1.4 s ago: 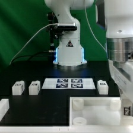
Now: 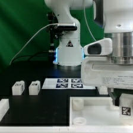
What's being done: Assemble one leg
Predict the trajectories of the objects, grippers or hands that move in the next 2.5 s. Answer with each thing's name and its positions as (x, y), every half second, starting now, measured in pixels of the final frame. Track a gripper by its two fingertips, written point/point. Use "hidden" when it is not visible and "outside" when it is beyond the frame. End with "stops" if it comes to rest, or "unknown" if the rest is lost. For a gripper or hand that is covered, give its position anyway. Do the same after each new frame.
gripper: (120, 105)/(132, 107) (119, 103)/(127, 108) (123, 102)/(122, 107) (126, 99)/(123, 110) (126, 89)/(124, 98) (126, 90)/(124, 99)

